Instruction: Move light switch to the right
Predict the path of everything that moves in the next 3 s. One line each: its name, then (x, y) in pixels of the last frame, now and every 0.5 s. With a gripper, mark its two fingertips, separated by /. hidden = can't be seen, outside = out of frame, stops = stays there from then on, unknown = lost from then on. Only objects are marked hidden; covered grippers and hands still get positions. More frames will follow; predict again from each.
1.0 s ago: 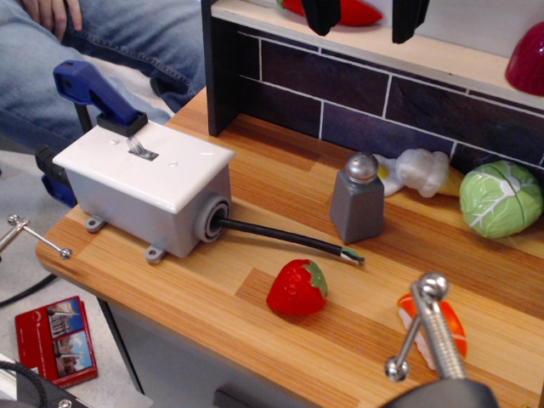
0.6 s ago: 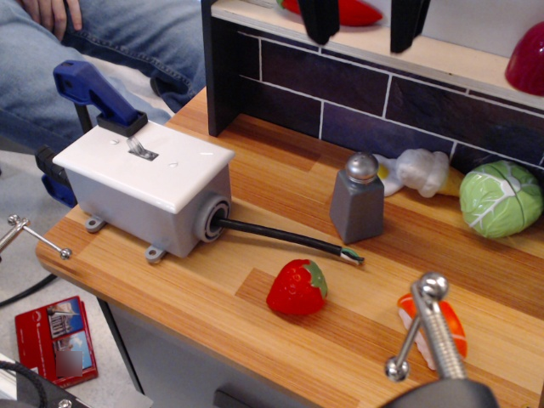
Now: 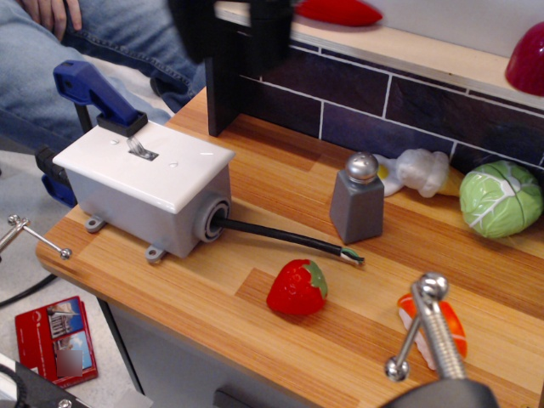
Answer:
black robot gripper: (197, 61)/(266, 71) (114, 78)/(164, 94) (92, 111)/(136, 128) (106, 136)/(153, 149) (120, 156)/(172, 165) (128, 155)/(182, 165) (136, 155)/(192, 165)

